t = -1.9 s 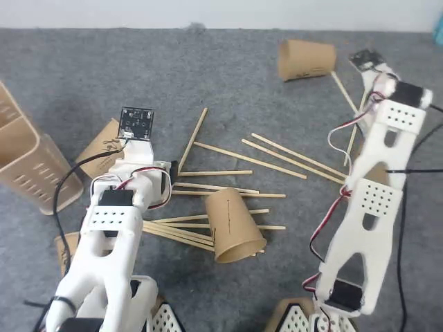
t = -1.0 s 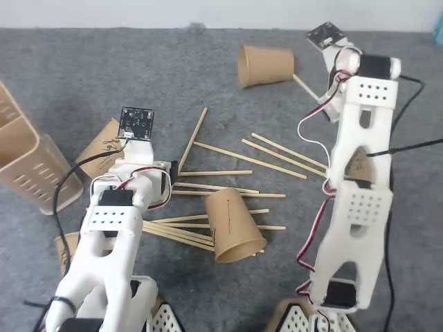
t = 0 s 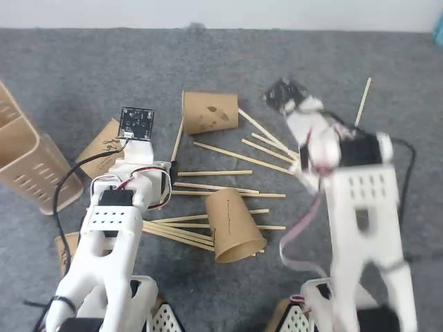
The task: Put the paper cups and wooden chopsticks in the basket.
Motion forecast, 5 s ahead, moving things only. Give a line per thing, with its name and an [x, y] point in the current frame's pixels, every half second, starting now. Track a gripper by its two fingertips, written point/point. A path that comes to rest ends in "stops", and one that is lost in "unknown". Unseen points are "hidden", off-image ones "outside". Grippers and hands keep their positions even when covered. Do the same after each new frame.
brown paper cup: [209, 112] [211, 103] [213, 95] [211, 91] [192, 108] [173, 125] [162, 136] stops
brown paper cup: hidden hidden hidden [368, 176] [368, 176] [368, 176] [368, 176] [368, 176] [368, 176] [378, 183] [388, 190]
wooden chopstick: [282, 147] [284, 133] [285, 119] [283, 113] [267, 136] [251, 159] [247, 178] [262, 190] [276, 203] stops
right gripper: [299, 165]/[304, 160] [299, 152]/[304, 148] [299, 140]/[304, 136] [297, 136]/[302, 132] [289, 164]/[294, 160] [280, 192]/[286, 187] [285, 204]/[293, 200] [308, 193]/[324, 189] [331, 181]/[354, 178] [347, 173]/[371, 173] [364, 165]/[387, 168]

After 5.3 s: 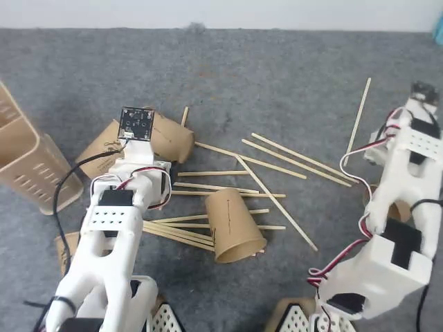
brown paper cup: [395, 194] [399, 196] [402, 199] stops
brown paper cup: [109, 151] [109, 151] [109, 151] [109, 151] [109, 151] [109, 151] [109, 151] [109, 151] [111, 152] [112, 153] [117, 156]
wooden chopstick: [357, 122] [357, 122] [354, 122] hidden [319, 166] [314, 194] [313, 202] stops
beige plastic basket: [25, 151] [25, 151] [25, 151] [25, 151] [25, 151] [25, 151] [25, 151] [25, 151] [33, 137] [41, 123] [33, 123]
left gripper: [136, 185]/[144, 185] [136, 185]/[144, 185] [136, 185]/[144, 185] [136, 185]/[144, 185] [136, 185]/[144, 185] [136, 185]/[144, 185] [125, 179]/[134, 178] [112, 170]/[120, 169] [86, 154]/[94, 153] [60, 139]/[68, 137] [29, 121]/[37, 119]
right gripper: [374, 160]/[397, 165] [360, 140]/[380, 145] [348, 125]/[361, 129] [345, 138]/[351, 139] [326, 169]/[333, 167] [320, 206]/[326, 202] [324, 221]/[332, 217] [330, 230]/[341, 227] [330, 233]/[340, 231] [330, 236]/[339, 234] [331, 238]/[339, 237]

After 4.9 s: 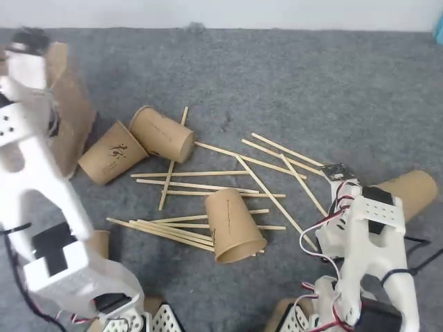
brown paper cup: [113, 154] [123, 160] [122, 159] stops
brown paper cup: [84, 263] [85, 266] [85, 272] [85, 278] stops
beige plastic basket: [47, 112] [13, 153] [20, 177] [28, 201] [26, 200] [23, 196] [13, 175] [4, 149] stops
left gripper: [39, 126]/[47, 124] [10, 127]/[21, 125] [5, 159]/[20, 159] [0, 190]/[19, 192] [1, 183]/[22, 187] [1, 173]/[13, 175] [0, 159]/[0, 160] outside outside outside outside

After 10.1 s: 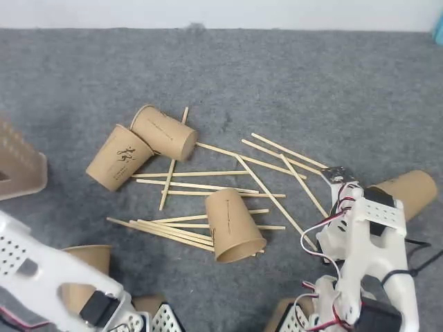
brown paper cup: [163, 133] [163, 133] [172, 128] [178, 123] stops
brown paper cup: [120, 158] [120, 158] [126, 161] [130, 163] stops
brown paper cup: [85, 278] [85, 278] [85, 278] [85, 278] [85, 278] [85, 278] [85, 278] [85, 278] [81, 279] [71, 279] hidden
beige plastic basket: [1, 155] [15, 133] [56, 114] [83, 102] [87, 101] stops
left gripper: outside outside outside [30, 89]/[47, 85] [25, 103]/[62, 95] [14, 161]/[70, 161] [25, 216]/[66, 235] [45, 260]/[71, 251] [56, 275]/[72, 257] [48, 275]/[59, 265] outside

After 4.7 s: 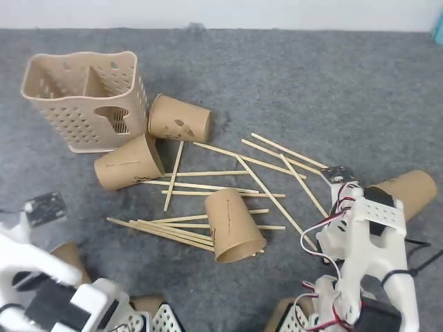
brown paper cup: [130, 163] [130, 163] [130, 163] [130, 163] [130, 163] [130, 163] [130, 163] [130, 163] hidden hidden [121, 159]
brown paper cup: [66, 279] hidden hidden hidden [84, 54] [73, 40] [101, 72] [108, 83] stops
left gripper: [43, 277]/[51, 268] outside outside [48, 93]/[58, 91] [72, 59]/[82, 57] [69, 47]/[79, 46] [89, 69]/[101, 68] [58, 69]/[125, 53] [100, 117]/[143, 112] [142, 165]/[161, 172] [137, 160]/[152, 164]

